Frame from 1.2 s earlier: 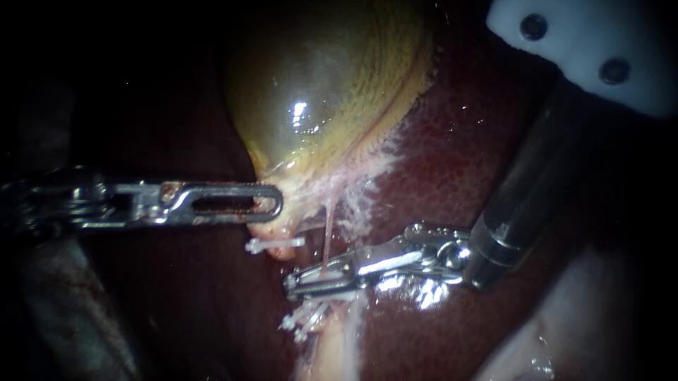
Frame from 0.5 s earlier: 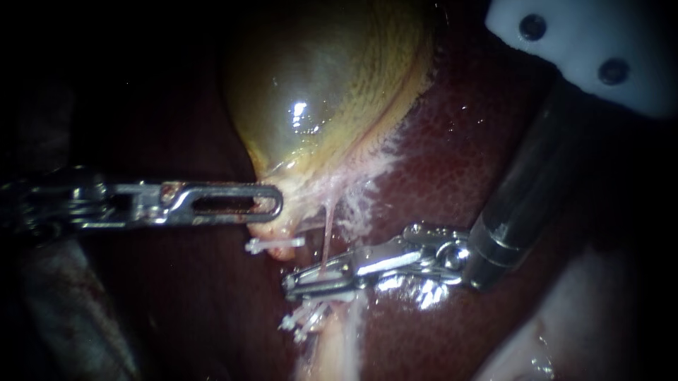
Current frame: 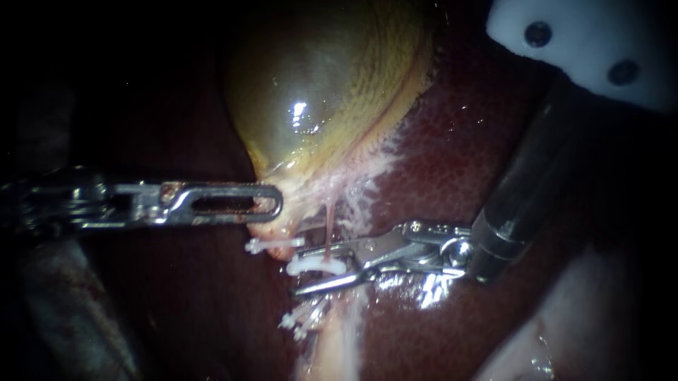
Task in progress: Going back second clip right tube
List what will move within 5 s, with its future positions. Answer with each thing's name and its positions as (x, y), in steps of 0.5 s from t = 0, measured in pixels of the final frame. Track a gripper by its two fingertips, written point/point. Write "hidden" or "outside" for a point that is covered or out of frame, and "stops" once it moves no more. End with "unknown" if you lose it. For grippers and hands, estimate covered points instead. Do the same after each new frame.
white surgical clip: (316, 266) (317, 268) (314, 273) (319, 271) (327, 268) (332, 266) (329, 267) (327, 268) (329, 266) (339, 266) (347, 267)
yellow-green gallbladder: (323, 97) (323, 97) (323, 97) (323, 97) (323, 97) (323, 97) (323, 97) (323, 97) (326, 95) (334, 94) (339, 93)
white surgical clip: (274, 244) (274, 244) (274, 244) (274, 244) (274, 244) (274, 244) (274, 244) (274, 244) (278, 241) (299, 245) (319, 251)
white surgical clip: (328, 287) (329, 288) (325, 293) (329, 292) (334, 288) (339, 286) (337, 287) (336, 288) (339, 286) (347, 286) (354, 287)
thin pink tube: (328, 250) (329, 251) (327, 253) (331, 251) (337, 249) (342, 248) (339, 249) (336, 251) (339, 249) (351, 249) (359, 250)
left gripper: (282, 200)/(280, 207) (281, 200)/(279, 207) (281, 200)/(279, 207) (281, 200)/(279, 208) (281, 201)/(279, 208) (281, 201)/(279, 208) (280, 200)/(278, 207) (280, 199)/(278, 207) (285, 197)/(283, 204) (307, 202)/(305, 209) (326, 208)/(324, 216)
right gripper: (296, 253)/(296, 293) (296, 254)/(299, 299) (280, 264)/(286, 306) (293, 259)/(301, 302) (314, 248)/(323, 295) (336, 238)/(346, 288) (364, 229)/(373, 281) (393, 219)/(400, 273) stops

